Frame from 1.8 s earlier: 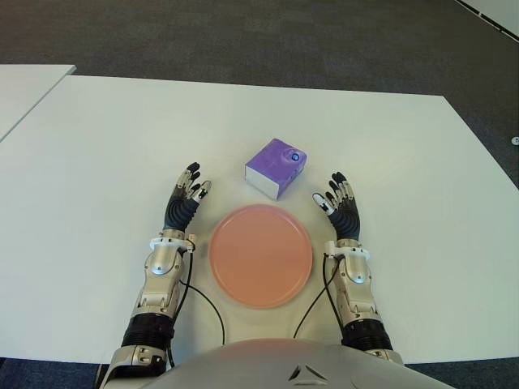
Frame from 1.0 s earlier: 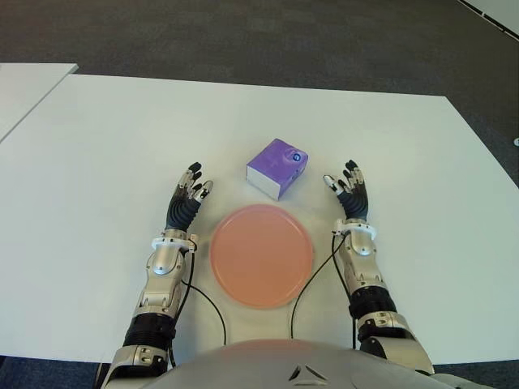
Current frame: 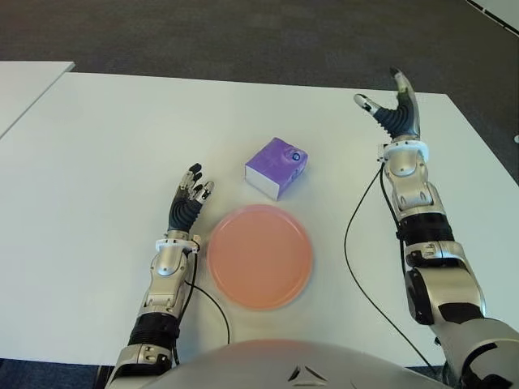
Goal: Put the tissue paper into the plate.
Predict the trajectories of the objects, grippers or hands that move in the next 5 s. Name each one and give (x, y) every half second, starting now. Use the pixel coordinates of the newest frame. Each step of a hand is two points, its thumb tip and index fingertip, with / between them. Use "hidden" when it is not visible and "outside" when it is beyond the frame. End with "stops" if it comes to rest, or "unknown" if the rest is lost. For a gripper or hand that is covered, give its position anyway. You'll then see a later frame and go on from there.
right robot hand: (356, 96)/(393, 70) (317, 139)/(332, 105) (287, 177)/(282, 136) (293, 194)/(277, 154) (295, 194)/(279, 153) (297, 193)/(280, 152) (295, 190)/(279, 150) (293, 186)/(278, 146) (314, 193)/(296, 152) (332, 205)/(310, 166) (333, 209)/(309, 170)

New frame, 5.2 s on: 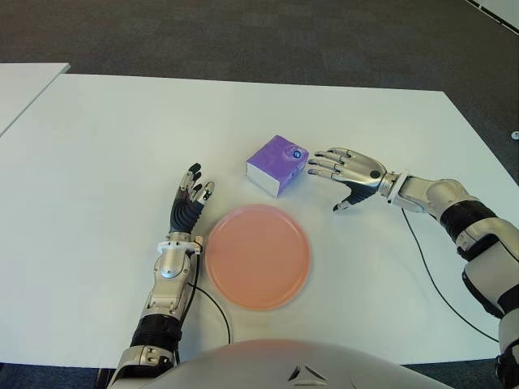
purple tissue pack: (278, 166) (278, 166) (278, 166) (278, 166) (278, 166) (278, 166) (278, 166) (282, 167) (290, 169) (299, 172) (307, 177)
right robot hand: (333, 210)/(308, 172) (325, 194)/(301, 153) (321, 167)/(302, 119) (306, 164)/(291, 112) (297, 176)/(280, 127) (291, 183)/(270, 140) (291, 188)/(266, 148) (298, 195)/(271, 156) (308, 199)/(281, 160) (317, 204)/(290, 165) (326, 209)/(298, 170)

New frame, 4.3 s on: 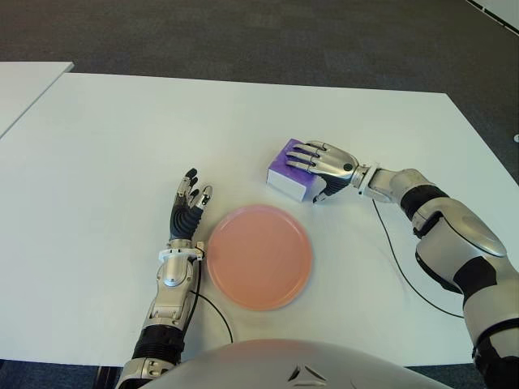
purple tissue pack: (295, 170) (304, 175) (313, 181) (319, 185) (319, 185) (320, 184) (317, 180) stops
right robot hand: (314, 202)/(286, 163) (323, 207)/(295, 168) (331, 213)/(303, 173) (338, 217)/(310, 177) (338, 217)/(309, 177) (336, 211)/(308, 169) (334, 193)/(312, 146) (331, 193)/(309, 145) (329, 198)/(307, 151) (330, 204)/(307, 158) (330, 208)/(306, 165)

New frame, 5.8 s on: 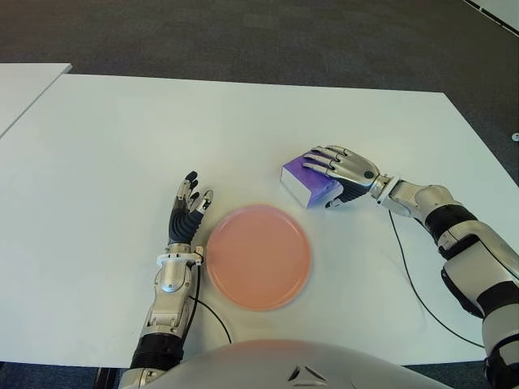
left robot hand: (211, 191)/(195, 173) (209, 191)/(193, 173) (209, 193)/(192, 175) (208, 195)/(191, 176) (208, 196)/(191, 178) (208, 197)/(191, 178) (208, 198)/(191, 179) (207, 198)/(190, 179) (206, 199)/(188, 180) stops
right robot hand: (326, 206)/(302, 165) (322, 199)/(301, 157) (316, 194)/(296, 152) (313, 193)/(294, 150) (311, 192)/(293, 148) (311, 194)/(292, 150) (311, 197)/(292, 153) (310, 201)/(291, 156) (309, 201)/(293, 156) stops

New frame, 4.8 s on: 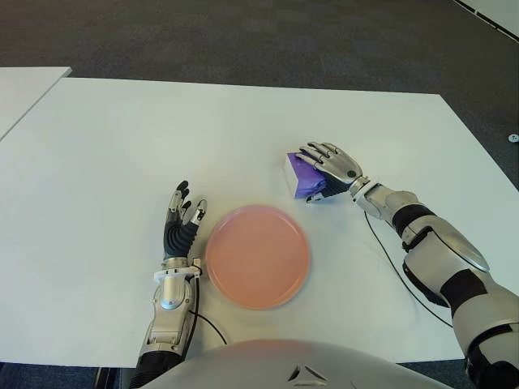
purple tissue pack: (314, 175) (315, 177) (315, 180) (314, 180) (314, 178) (312, 170) (300, 129) (278, 129) (255, 205) (249, 232) (248, 247)
right robot hand: (307, 201)/(296, 155) (302, 200)/(298, 158) (298, 199)/(301, 161) (296, 199)/(301, 161) (295, 196)/(301, 159) (293, 187)/(300, 150) (280, 151)/(293, 102) (264, 163)/(275, 97) (257, 243)/(240, 175) (256, 269)/(232, 204) (256, 282)/(229, 220)

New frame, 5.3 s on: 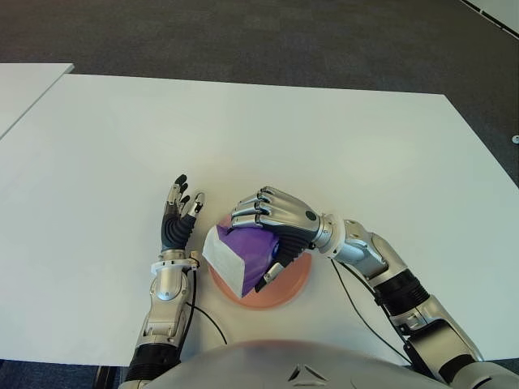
purple tissue pack: (247, 254) (250, 250) (253, 246) (255, 243) (255, 246) (260, 252) (264, 254) (265, 251) (267, 248) (268, 246) (270, 242)
right robot hand: (256, 289)/(228, 229) (255, 283)/(231, 226) (253, 275)/(235, 222) (253, 271)/(236, 219) (254, 275)/(235, 224) (264, 279)/(237, 234) (267, 283)/(240, 234) (268, 280)/(242, 231) (268, 278)/(244, 228) (268, 275)/(246, 224) (269, 271)/(247, 222)

